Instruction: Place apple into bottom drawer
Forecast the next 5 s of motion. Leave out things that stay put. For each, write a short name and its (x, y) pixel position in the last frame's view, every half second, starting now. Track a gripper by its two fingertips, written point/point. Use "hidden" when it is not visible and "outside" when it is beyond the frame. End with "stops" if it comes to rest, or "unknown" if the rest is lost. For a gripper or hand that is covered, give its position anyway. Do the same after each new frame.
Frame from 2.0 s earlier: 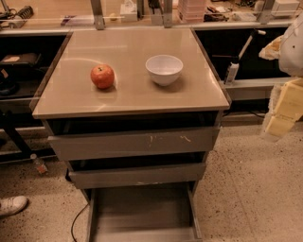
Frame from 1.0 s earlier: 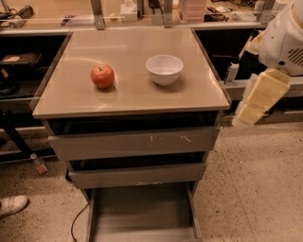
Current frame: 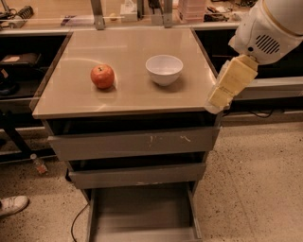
robot gripper: (212, 111)/(210, 102) (185, 103)/(185, 94) (159, 87)/(160, 79) (151, 84)/(153, 76) (122, 73)/(126, 65) (117, 76)/(121, 68) (101, 81)/(107, 72) (99, 83)/(104, 73) (94, 87)/(100, 76) (90, 92)/(96, 79) (93, 92)/(99, 78)

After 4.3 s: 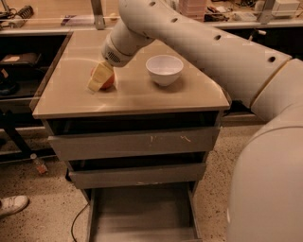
red apple: (102, 77) (102, 77) (102, 77) (102, 77) (102, 77) (103, 75) (103, 75) (103, 78) (108, 85) (118, 100) (124, 111)
robot gripper: (89, 92)/(95, 79) (92, 92)/(98, 79) (95, 92)/(101, 78) (96, 92)/(102, 77) (97, 93)/(103, 77) (99, 88)/(105, 77) (100, 87)/(105, 78) (100, 90)/(105, 80) (105, 98)/(110, 87) (112, 114)/(118, 103) (116, 125)/(122, 114)

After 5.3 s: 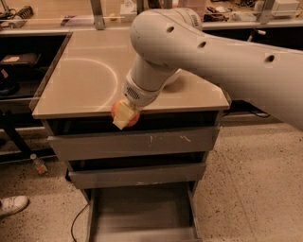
red apple: (125, 113) (134, 151) (138, 166) (137, 176) (132, 197) (132, 199) (132, 201) (134, 203) (136, 206) (136, 211) (134, 219)
robot gripper: (117, 127)/(124, 116) (122, 164)/(129, 154) (125, 180)/(131, 170) (125, 189)/(131, 180) (120, 207)/(126, 201) (120, 208)/(126, 203) (121, 208)/(127, 206) (123, 209)/(129, 209) (126, 211)/(132, 213) (126, 215)/(132, 218) (125, 221)/(131, 226)

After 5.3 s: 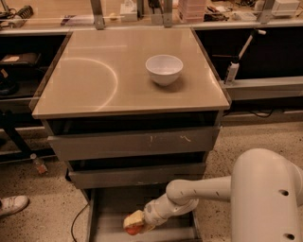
red apple: (134, 225) (133, 225) (133, 226) (134, 225) (135, 224) (137, 224) (139, 226) (139, 227) (139, 227) (138, 228) (136, 229)
robot gripper: (125, 225)/(131, 232) (125, 226)/(131, 232) (125, 225)/(132, 233) (125, 223)/(132, 232) (127, 221)/(135, 232) (129, 220)/(140, 232) (132, 221)/(143, 234) (132, 222)/(144, 236) (132, 222)/(144, 236) (131, 220)/(145, 236) (129, 214)/(148, 238)

